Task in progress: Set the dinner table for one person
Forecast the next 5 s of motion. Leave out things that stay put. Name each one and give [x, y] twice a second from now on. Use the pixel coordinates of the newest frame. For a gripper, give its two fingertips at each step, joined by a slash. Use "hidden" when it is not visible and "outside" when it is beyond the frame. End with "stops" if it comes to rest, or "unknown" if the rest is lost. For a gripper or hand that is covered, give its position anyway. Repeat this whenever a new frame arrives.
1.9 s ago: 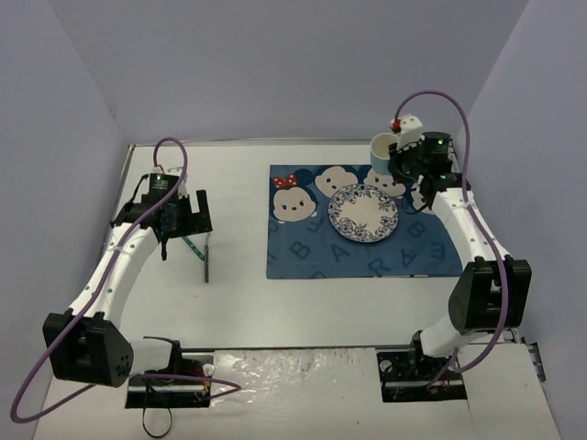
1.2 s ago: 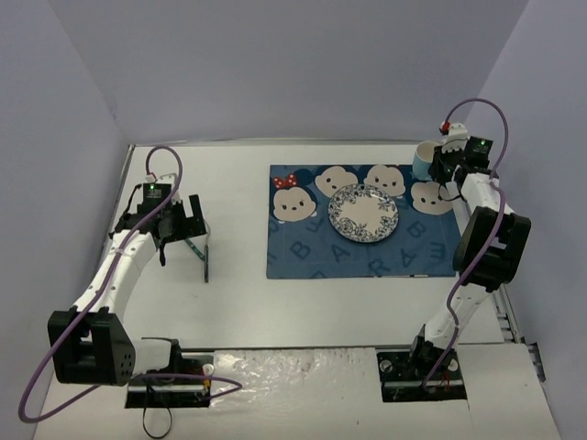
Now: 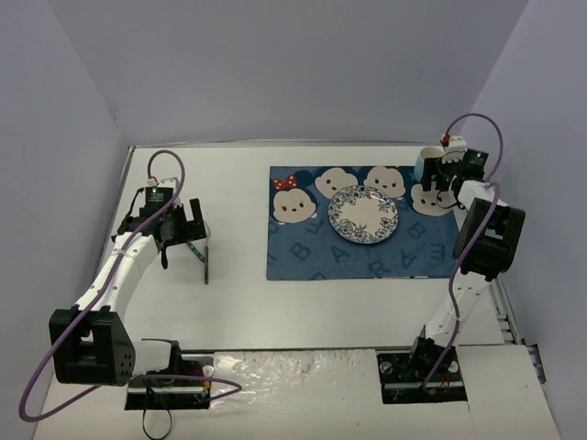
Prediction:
green-handled fork: [206, 250] [206, 250] [206, 250] [207, 250] [208, 250] [211, 248] [212, 250] [213, 252] [213, 252] [216, 251] [245, 232]
left gripper: [194, 199]/[164, 203] [187, 199]/[160, 208] [198, 197]/[172, 206] [209, 200]/[187, 206] [214, 223]/[209, 223] [224, 223]/[217, 222] [234, 228]/[221, 220] [230, 215]/[206, 211] [224, 233]/[196, 232] [222, 246]/[208, 246] [248, 225]/[243, 225]
right gripper: [427, 159]/[448, 163] [420, 137]/[448, 144] [372, 191]/[400, 195] [329, 245]/[355, 247] [330, 249]/[356, 250] [330, 251]/[356, 253] [331, 255]/[357, 256] [333, 259]/[358, 259] [334, 261]/[360, 260] [337, 261]/[362, 260] [343, 260]/[370, 259]

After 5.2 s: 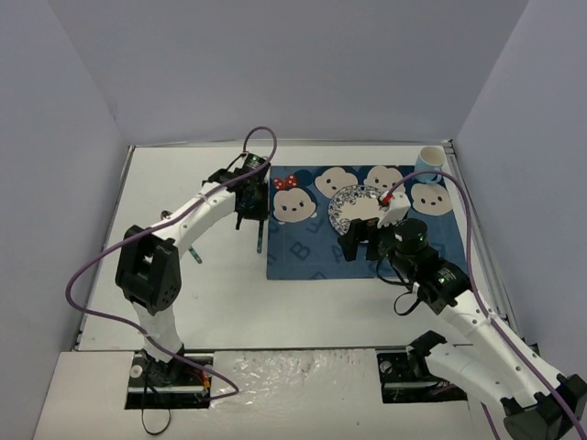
green-handled fork: [262, 220] [286, 224] [299, 226] stops
green-handled spoon: [182, 236] [182, 236] [182, 236] [182, 236] [182, 236] [182, 236] [182, 236] [186, 236] [202, 229] [232, 219] [256, 225]
left gripper: [265, 213]/[260, 213] [289, 219]/[283, 219] [302, 222]/[296, 222] [300, 222]/[290, 222] [254, 165]/[228, 172] [149, 188]/[129, 205] [170, 212]/[158, 222] [173, 216]/[169, 221] [185, 207]/[182, 210] [214, 193]/[211, 197] [238, 198]/[235, 202]
right gripper: [347, 258]/[373, 258] [351, 259]/[377, 259] [353, 260]/[380, 260] [353, 260]/[380, 260] [350, 257]/[377, 256] [337, 258]/[362, 253] [334, 260]/[359, 253] [333, 260]/[359, 253] [320, 263]/[345, 254] [291, 258]/[314, 248] [260, 249]/[278, 236]

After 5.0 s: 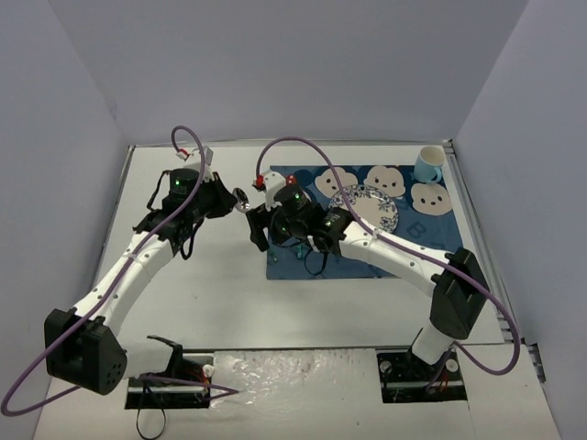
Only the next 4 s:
green-handled spoon: [256, 225] [258, 225] [267, 228] [362, 212] [415, 211] [420, 219] stops
left gripper: [238, 198]/[235, 202] [240, 198]/[238, 202] [231, 170]/[245, 203] [223, 190]/[205, 201] [217, 201]/[185, 201] [216, 203]/[184, 203] [216, 203]/[183, 203] [204, 168]/[168, 171] [145, 163]/[92, 169]
right gripper: [260, 249]/[278, 236] [262, 240]/[269, 237] [269, 238]/[275, 236] [361, 219]/[366, 218] [412, 213]/[418, 213] [417, 220]/[423, 220] [416, 222]/[427, 222] [433, 149]/[463, 152] [460, 144]/[504, 159]

